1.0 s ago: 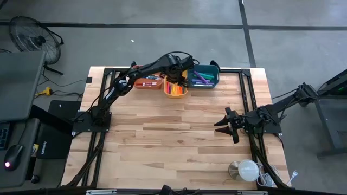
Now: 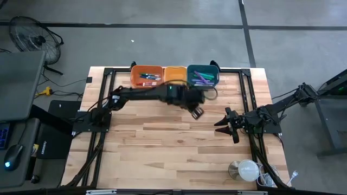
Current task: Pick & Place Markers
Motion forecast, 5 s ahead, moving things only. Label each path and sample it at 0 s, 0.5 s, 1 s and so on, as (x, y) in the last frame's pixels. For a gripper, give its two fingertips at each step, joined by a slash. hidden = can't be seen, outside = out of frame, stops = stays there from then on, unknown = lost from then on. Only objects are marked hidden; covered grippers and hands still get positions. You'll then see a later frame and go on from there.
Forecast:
robot's left gripper: (192, 101)/(194, 104) (203, 114)/(205, 117) (207, 123)/(208, 126) (166, 115)/(167, 117) (147, 110)/(148, 113) (144, 109)/(144, 112) (138, 108)/(138, 111) (139, 111)/(139, 114) stops
robot's right gripper: (215, 130)/(214, 126) (215, 130)/(214, 126) (215, 130)/(214, 126) (215, 130)/(214, 126) (215, 130)/(214, 126) (215, 130)/(214, 126) (215, 130)/(214, 126) (215, 130)/(214, 126) (215, 130)/(214, 126) (221, 123)/(219, 119) (222, 109)/(221, 105)

